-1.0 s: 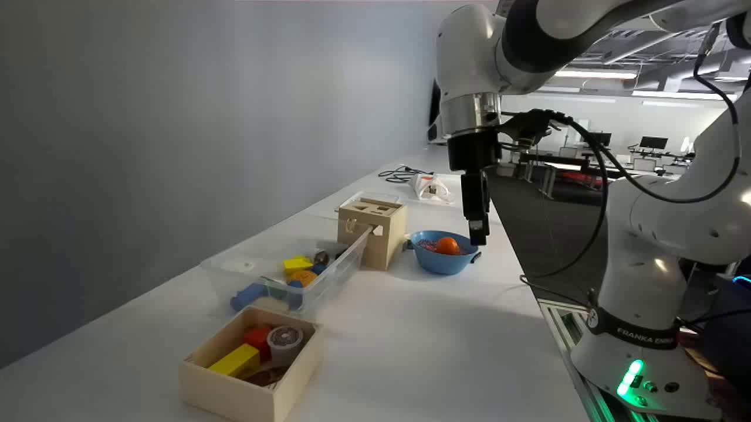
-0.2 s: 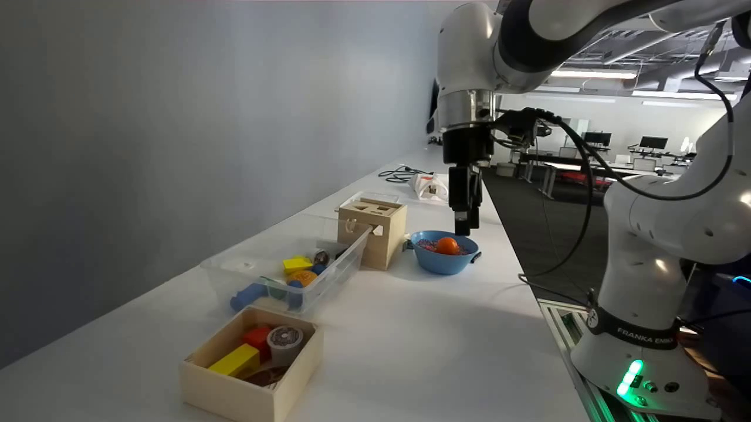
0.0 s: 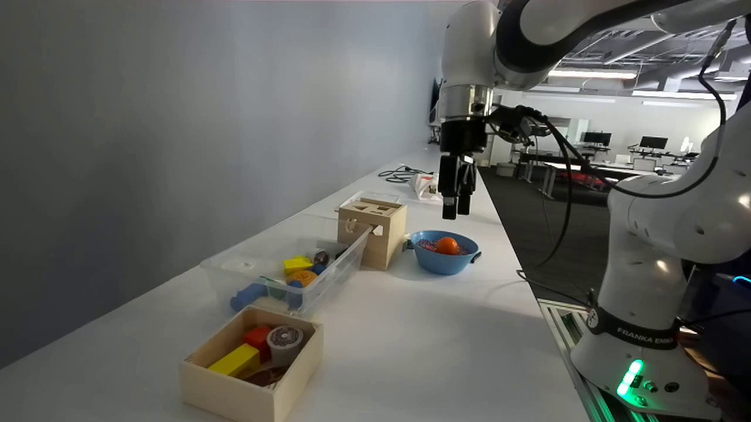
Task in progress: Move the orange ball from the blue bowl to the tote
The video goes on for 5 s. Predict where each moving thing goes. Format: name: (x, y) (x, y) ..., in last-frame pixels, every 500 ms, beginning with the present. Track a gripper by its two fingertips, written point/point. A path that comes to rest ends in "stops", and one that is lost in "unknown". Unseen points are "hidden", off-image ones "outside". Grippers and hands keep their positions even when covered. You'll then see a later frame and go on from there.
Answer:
orange ball: (447, 247) (447, 247) (447, 247) (447, 247) (447, 247) (447, 247) (447, 247) (436, 228) (424, 206) (376, 182) (342, 187)
gripper: (463, 214)/(449, 219) (475, 208)/(464, 214) (470, 208)/(457, 214) (458, 212)/(444, 218) (455, 226)/(440, 233) (453, 237)/(439, 246) (450, 242)/(441, 248) (449, 228)/(440, 234) (431, 202)/(426, 208) (379, 174)/(371, 182) (343, 180)/(333, 189)

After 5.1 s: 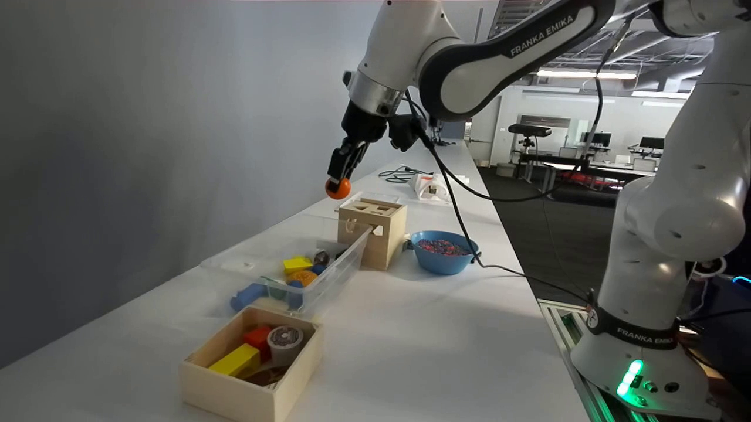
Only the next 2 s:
orange ball: (338, 188) (334, 212) (329, 237) (322, 256) (312, 264)
gripper: (343, 180)/(332, 189) (334, 195)/(324, 205) (332, 209)/(322, 219) (328, 207)/(312, 223) (325, 173)/(305, 187)

